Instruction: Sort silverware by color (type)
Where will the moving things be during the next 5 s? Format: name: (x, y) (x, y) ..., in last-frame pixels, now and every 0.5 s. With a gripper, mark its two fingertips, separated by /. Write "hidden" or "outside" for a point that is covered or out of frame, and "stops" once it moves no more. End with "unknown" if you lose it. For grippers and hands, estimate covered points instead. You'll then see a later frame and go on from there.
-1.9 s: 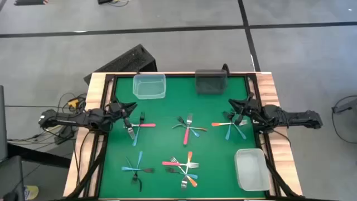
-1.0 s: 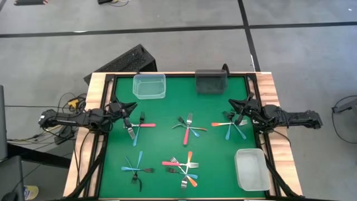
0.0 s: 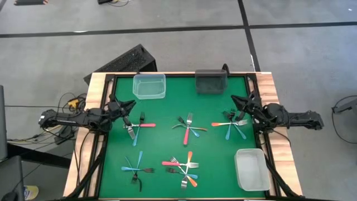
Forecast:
orange-handled fork: (229, 123) (229, 123) (229, 123) (229, 123) (229, 123) (229, 123) (231, 125) (233, 128) (235, 131) (244, 148) (250, 165)
robot's left gripper: (135, 101)/(136, 102) (135, 100)/(136, 101) (142, 99)/(144, 102) (141, 93)/(143, 95) stops
robot's right gripper: (231, 95)/(232, 94) (230, 88)/(232, 86) (230, 100)/(234, 98) (229, 120)/(233, 117) (229, 127)/(231, 123) (224, 126)/(225, 122) (226, 127)/(227, 123) (222, 117)/(222, 117) (231, 122)/(231, 122) (244, 150)/(244, 150) (252, 165)/(253, 165)

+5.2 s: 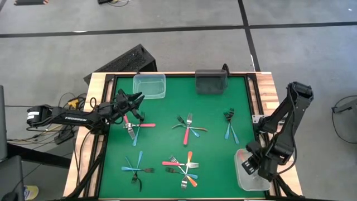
pink-handled fork: (187, 130) (187, 130) (187, 130) (187, 130) (187, 129) (186, 129) (191, 124) (208, 88) (208, 87) stops
orange-handled fork: (190, 127) (190, 127) (190, 127) (190, 127) (189, 127) (189, 126) (192, 121) stops
blue-handled fork: (189, 127) (189, 127) (189, 127) (189, 127) (189, 127) (189, 127) (194, 123) stops
robot's left gripper: (143, 93)/(145, 96) (147, 101)/(148, 105) (149, 111)/(150, 114) (149, 116)/(150, 118) (147, 113)/(148, 116) (144, 109)/(146, 112) (143, 109)/(145, 112) (143, 107)/(145, 109) (145, 109)/(146, 112) stops
robot's right gripper: (250, 165)/(253, 163) (238, 147)/(243, 143) (212, 130)/(216, 126) (189, 132)/(192, 128) (184, 134)/(188, 132) (186, 128)/(188, 128) (188, 123)/(189, 122) (201, 90)/(202, 89) (208, 82)/(209, 80) (208, 83)/(212, 78) (198, 96)/(201, 91)

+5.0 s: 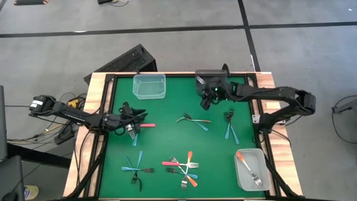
robot's left gripper: (146, 110)/(148, 113) (149, 116)/(150, 119) (150, 119)/(151, 122) (143, 97)/(146, 100) (148, 108)/(150, 110) (152, 132)/(152, 135) (152, 130)/(152, 134) (157, 136)/(157, 142) (149, 151)/(149, 156) (141, 167)/(140, 172) (141, 167)/(140, 170)
robot's right gripper: (198, 96)/(201, 91) (194, 114)/(196, 109) (192, 115)/(194, 110) (195, 99)/(197, 94) (191, 100)/(194, 96) (192, 116)/(195, 111) (200, 131)/(203, 126) stops

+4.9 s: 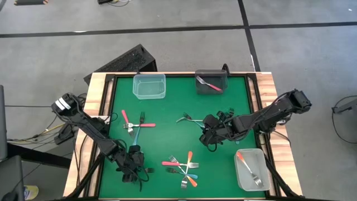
blue-handled fork: (138, 169) (143, 156) (147, 143) (151, 133) (153, 127) (153, 127) (154, 126) (159, 102) (162, 80) (154, 84) (152, 89)
robot's left gripper: (141, 167)/(140, 171) (144, 167)/(144, 167) (153, 135)/(153, 135) (158, 125)/(158, 125) (159, 123)/(160, 124) (160, 124)/(160, 124) (160, 126)/(161, 128) (150, 119)/(152, 122) (144, 109)/(146, 112) stops
robot's right gripper: (200, 128)/(204, 124) (200, 129)/(203, 124) (187, 127)/(191, 122) (170, 133)/(173, 126) (163, 128)/(165, 122) (161, 122)/(162, 119) (162, 121)/(162, 120) (160, 99)/(160, 99) (161, 72)/(161, 72) (151, 75)/(151, 75) (149, 80)/(153, 78)

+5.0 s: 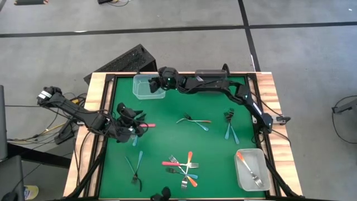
orange-handled fork: (194, 120) (194, 120) (194, 120) (194, 120) (194, 120) (194, 120) (194, 121) (194, 121) (199, 117) (216, 130) (232, 145)
blue-handled fork: (196, 122) (196, 122) (196, 122) (196, 122) (196, 122) (196, 122) (196, 122) (195, 122) (202, 120) (206, 119) (207, 119)
robot's left gripper: (143, 111)/(145, 114) (142, 112)/(145, 115) (141, 119)/(143, 122) (144, 125)/(146, 128) (146, 125)/(148, 128) (153, 127)/(155, 130) (154, 123)/(156, 127) (154, 124)/(156, 127) (154, 123)/(156, 126) (154, 122)/(156, 125) (156, 119)/(157, 122)
robot's right gripper: (149, 80)/(153, 78) (153, 83)/(157, 80) (169, 107)/(171, 102) (183, 121)/(185, 116) (192, 129)/(195, 123) (207, 127)/(211, 123) (200, 124)/(202, 119) (198, 125)/(198, 121) (201, 120)/(202, 119) (224, 136)/(224, 135) (247, 154)/(247, 154)

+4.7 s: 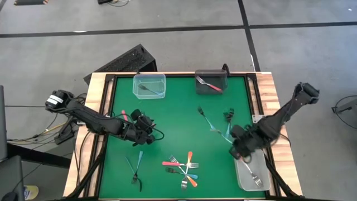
orange-handled fork: (226, 140) (237, 149) (247, 158) (258, 166) hidden hidden (250, 173) stops
robot's left gripper: (154, 120)/(156, 123) (158, 118)/(160, 121) (158, 117)/(160, 120) (159, 117)/(160, 120) (159, 116)/(161, 119) (152, 122)/(153, 126) (141, 120)/(141, 124) (137, 117)/(137, 121) (138, 119)/(138, 123) (139, 121)/(139, 124) (138, 117)/(138, 121)
robot's right gripper: (234, 145)/(234, 145) (253, 158)/(253, 158) (260, 163)/(260, 163) (264, 171)/(264, 171) (252, 172)/(253, 171) (232, 159)/(233, 157) (206, 139)/(207, 137) (196, 128)/(197, 126) (196, 124)/(197, 122) stops

